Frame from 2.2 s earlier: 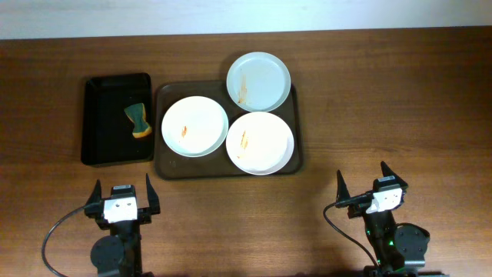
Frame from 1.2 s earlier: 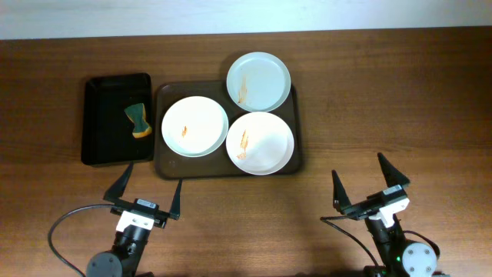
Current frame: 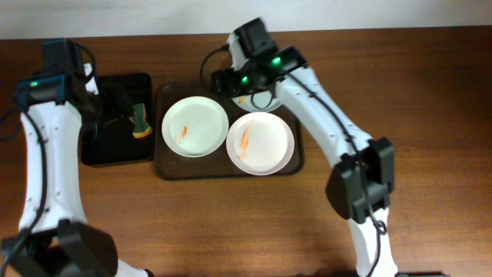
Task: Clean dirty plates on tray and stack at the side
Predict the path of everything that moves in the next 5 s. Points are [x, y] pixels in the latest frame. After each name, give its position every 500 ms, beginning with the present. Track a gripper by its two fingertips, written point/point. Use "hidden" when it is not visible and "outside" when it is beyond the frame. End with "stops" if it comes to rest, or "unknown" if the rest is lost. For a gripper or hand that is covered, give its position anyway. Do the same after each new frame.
green and yellow sponge: [138, 121] [138, 121] [138, 121] [138, 121] [140, 121] [177, 123] [201, 119] [181, 115] [198, 116] [197, 116] [184, 116]
robot's left gripper: [89, 126]/[128, 110] [88, 113]/[125, 97] [94, 114]/[126, 101] [129, 123]/[146, 116] [142, 125]/[142, 125] [188, 118]/[188, 118] [181, 133]/[181, 133] [182, 108]/[182, 108] [199, 140]/[199, 140] [163, 144]/[163, 144] [201, 137]/[201, 137]
robot's right gripper: [211, 89]/[242, 82] [214, 115]/[228, 112] [220, 123]/[220, 123] [223, 122]/[223, 122] [222, 122]/[222, 122] [225, 120]/[225, 120] [225, 120]/[225, 120] [220, 119]/[220, 119] [217, 121]/[218, 121] [217, 120]/[217, 120] [219, 117]/[219, 117]

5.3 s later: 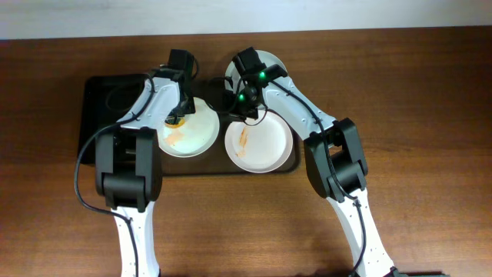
green and yellow sponge: [176, 116] [183, 116] [157, 88] [151, 88] hidden [162, 97] [160, 95] [162, 99] [174, 121] [174, 134] [179, 147]
white plate: [188, 127] [183, 126] [201, 115] [218, 87] [256, 88] [354, 123] stops
pale pink plate: [258, 141] [260, 142] [258, 142] [258, 142] [258, 142] [258, 142] [243, 142] [208, 142] [193, 135] [185, 133] [187, 136]
robot's left gripper: [173, 113]/[173, 113] [181, 114]/[181, 114] [159, 83]/[159, 83] [155, 95]/[155, 95] [160, 94]/[160, 94] [164, 93]/[164, 93] [161, 90]/[161, 90] [161, 90]/[161, 90] [161, 92]/[161, 92] [176, 132]/[176, 132] [194, 135]/[194, 135]
robot's right gripper: [220, 118]/[220, 118] [207, 128]/[211, 128] [230, 109]/[230, 109] [236, 78]/[236, 78] [312, 83]/[312, 83] [363, 124]/[380, 133] [231, 144]/[239, 145] [228, 118]/[238, 117] [224, 138]/[224, 138] [215, 136]/[215, 136] [216, 135]/[216, 135]

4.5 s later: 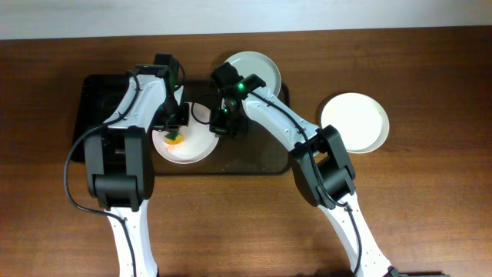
green and yellow sponge: [174, 134] [179, 147] [171, 145] [177, 135] [182, 119] [167, 132] [179, 124] [152, 100] stops
pale pink plate: [185, 133] [187, 136] [186, 130] [189, 127] [192, 123] [189, 129] [188, 131] [221, 122] [273, 119] [325, 115] [356, 115]
robot's left gripper: [176, 132]/[176, 132] [194, 135]/[194, 135] [190, 138]/[190, 138] [157, 136]/[157, 136] [200, 129]/[200, 129] [165, 131]/[165, 131] [187, 125]/[187, 125] [153, 93]/[153, 93] stops
robot's right gripper: [215, 136]/[215, 136] [216, 135]/[216, 135] [216, 135]/[216, 135] [213, 135]/[213, 136] [219, 134]/[220, 134] [218, 134]/[219, 135] [218, 136]/[218, 136] [247, 120]/[247, 120] [273, 99]/[273, 99] [376, 95]/[376, 95] [360, 110]/[384, 119]

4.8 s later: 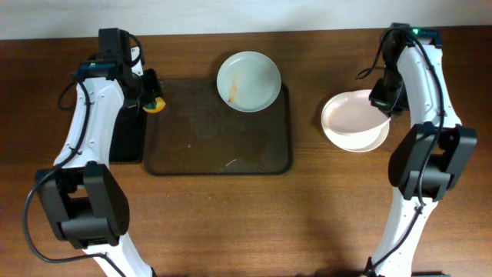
green and yellow sponge: [154, 102] [158, 99] [158, 99] [158, 99] [191, 101] [196, 110] [191, 116] [209, 135] [192, 123] [199, 113] [198, 130]
pale blue plate: [249, 82] [249, 82] [236, 104] [228, 119] [209, 117] [210, 117] [209, 118] [208, 119] [207, 120] [206, 122] [206, 127]
robot's left gripper: [153, 94]/[153, 94] [156, 91]/[156, 91] [156, 92]/[156, 92] [156, 92]/[156, 92] [191, 99]/[191, 99] [198, 109]/[198, 109] [205, 108]/[205, 108] [212, 138]/[212, 138] [203, 112]/[203, 112] [208, 133]/[208, 133] [181, 127]/[181, 127]
robot's right gripper: [389, 116]/[392, 116] [262, 88]/[280, 93] [255, 136]/[266, 137] [244, 113]/[261, 109] [238, 122]/[238, 122] [237, 122]/[237, 122] [237, 122]/[237, 122] stops

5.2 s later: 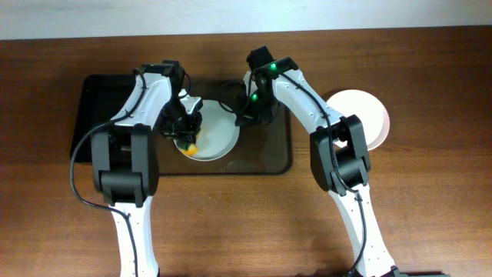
green and yellow sponge: [191, 143] [173, 103] [169, 95] [169, 95] [169, 95] [143, 94] [120, 101] [129, 119] [131, 122] stops
pale blue plate: [206, 130] [241, 101] [291, 98] [297, 75] [328, 81] [353, 105] [356, 119] stops
robot's left gripper: [194, 145]/[194, 145] [172, 94]/[172, 94] [172, 94]/[172, 94] [171, 94]/[171, 94] [171, 93]/[171, 93] [172, 94]/[172, 94] [96, 118]/[126, 112] [71, 86]/[114, 74] stops
robot's right gripper: [236, 124]/[236, 124] [267, 104]/[267, 104] [345, 84]/[345, 84] [316, 73]/[316, 73] [334, 74]/[335, 75] [389, 106]/[393, 107] [322, 95]/[352, 99] [369, 96]/[422, 102] [349, 89]/[396, 86] [336, 171]/[374, 165] [336, 170]/[375, 165]

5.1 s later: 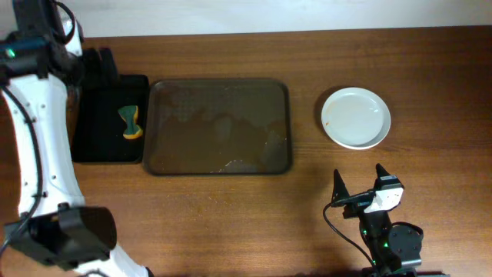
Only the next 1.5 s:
robot's left gripper: [71, 83]/[113, 72] [103, 167]/[145, 160] [108, 179]/[150, 174] [108, 179]/[150, 174]

